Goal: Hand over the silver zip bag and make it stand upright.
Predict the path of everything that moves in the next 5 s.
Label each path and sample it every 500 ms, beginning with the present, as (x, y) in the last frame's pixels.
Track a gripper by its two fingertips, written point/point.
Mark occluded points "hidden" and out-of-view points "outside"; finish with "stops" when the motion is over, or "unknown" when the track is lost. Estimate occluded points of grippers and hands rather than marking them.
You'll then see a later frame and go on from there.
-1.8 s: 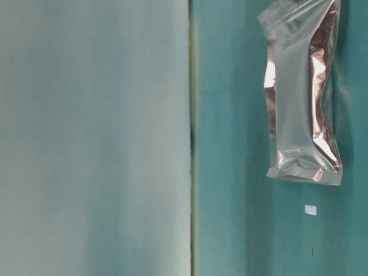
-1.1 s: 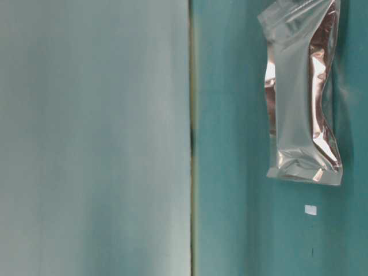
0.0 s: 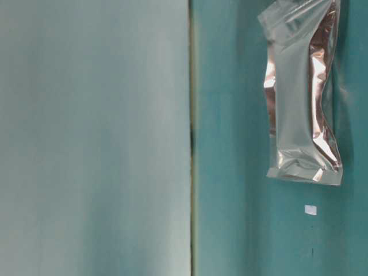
silver zip bag: (301, 89) (301, 89) (301, 90) (295, 90) (258, 87) (220, 84) (202, 92) (200, 107) (208, 113) (212, 114) (213, 115)
left gripper: outside (276, 26)/(269, 21) (291, 28)/(287, 24) (293, 31)/(290, 29) (230, 48)/(228, 46) (168, 65)/(165, 63) (143, 81)/(141, 80) (143, 98)/(141, 97) (151, 106)/(149, 105) (156, 107)/(154, 106) (160, 108)/(158, 107)
right gripper: outside (14, 263)/(10, 261) outside outside outside (26, 274)/(15, 272) (48, 275)/(39, 274) (95, 273)/(87, 270) (139, 269)/(132, 265) (160, 267)/(152, 263) (185, 257)/(174, 249)

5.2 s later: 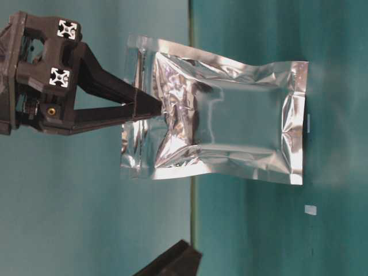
left gripper: (162, 108)/(160, 107) (163, 108)/(161, 106) (164, 108)/(162, 107) (165, 109)/(163, 108) (167, 110)/(165, 109) (168, 110)/(166, 109) (169, 110)/(167, 109) (157, 109)/(155, 108) (136, 107)/(134, 106) (115, 104)/(112, 103) (90, 69)/(88, 68)
right gripper: (198, 251)/(185, 241) (227, 212)/(210, 209) (263, 172)/(239, 179) (277, 136)/(257, 136) (283, 108)/(271, 111) (284, 106)/(280, 109) (284, 108)/(280, 110) (284, 110)/(280, 112) (284, 112)/(280, 114) stops

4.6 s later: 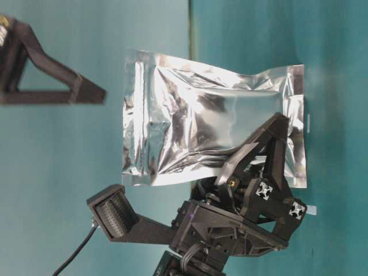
left gripper: (105, 97)/(102, 95) (86, 61)/(84, 59) (66, 25)/(67, 22) (60, 11)/(61, 8) (62, 12)/(64, 9) (64, 13)/(67, 9) (66, 13)/(69, 9) (68, 13)/(71, 10) (68, 14)/(71, 11) (70, 13)/(74, 10) (72, 12)/(75, 9)

